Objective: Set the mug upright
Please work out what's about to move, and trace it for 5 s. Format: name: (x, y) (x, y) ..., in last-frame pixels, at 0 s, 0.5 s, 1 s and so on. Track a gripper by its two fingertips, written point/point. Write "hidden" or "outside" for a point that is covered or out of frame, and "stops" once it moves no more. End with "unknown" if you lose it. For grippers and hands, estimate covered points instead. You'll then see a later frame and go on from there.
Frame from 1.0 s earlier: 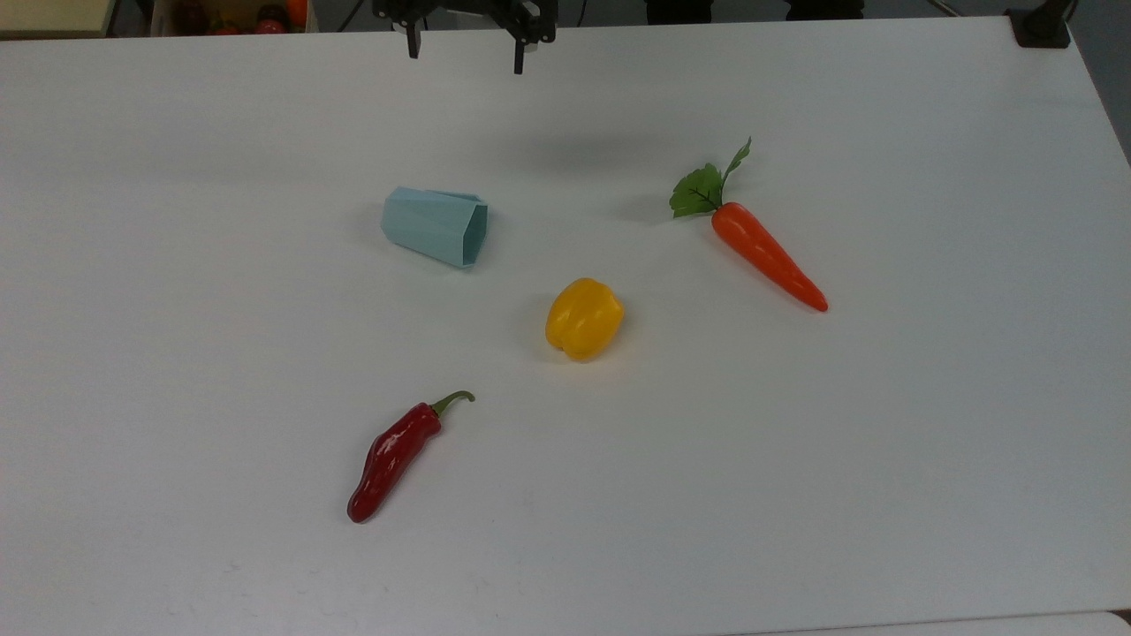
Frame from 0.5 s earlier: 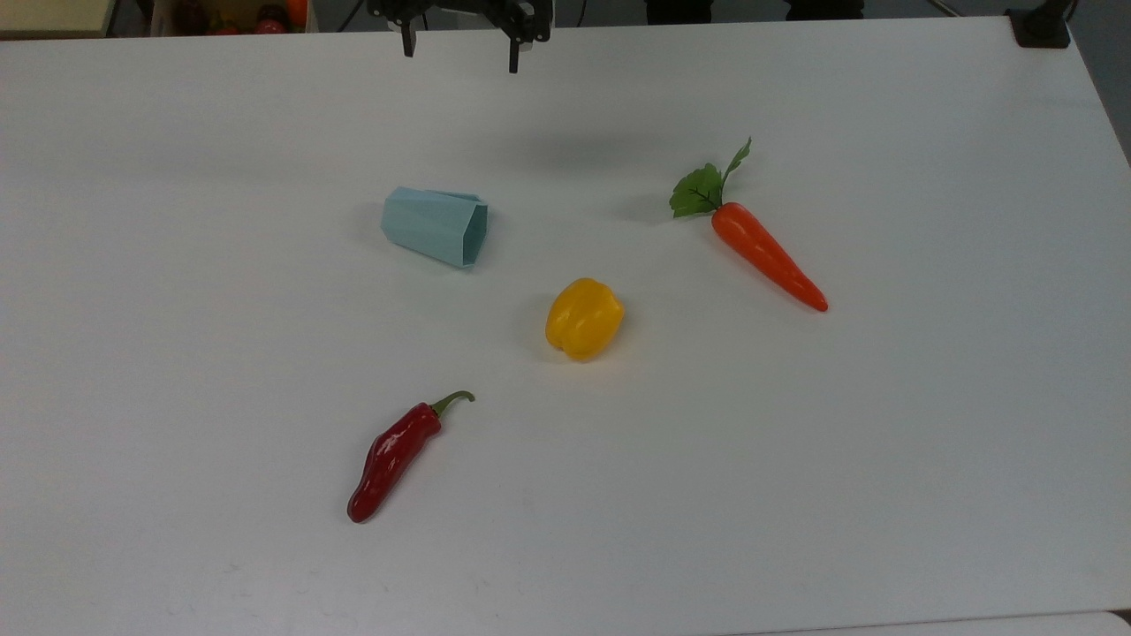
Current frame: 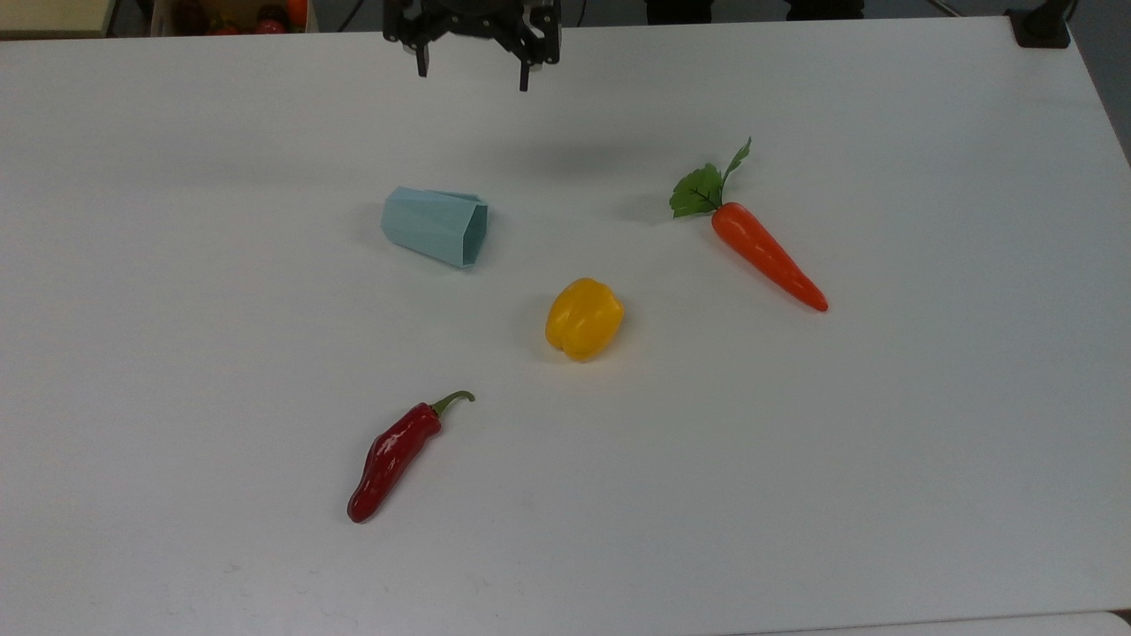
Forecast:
light blue hexagonal mug: (436, 226) (436, 226) (436, 226) (435, 225) (425, 216) (419, 206) (426, 178) (476, 195) (503, 217) stops
gripper: (430, 69)/(519, 84) (436, 125)/(516, 149) (446, 168)/(512, 203) (429, 185)/(475, 218) (423, 183)/(444, 198) (410, 180)/(417, 184) (394, 154)/(402, 158) (448, 176)/(458, 178) (468, 222)/(477, 221) (439, 222)/(502, 218) (389, 124)/(479, 130)

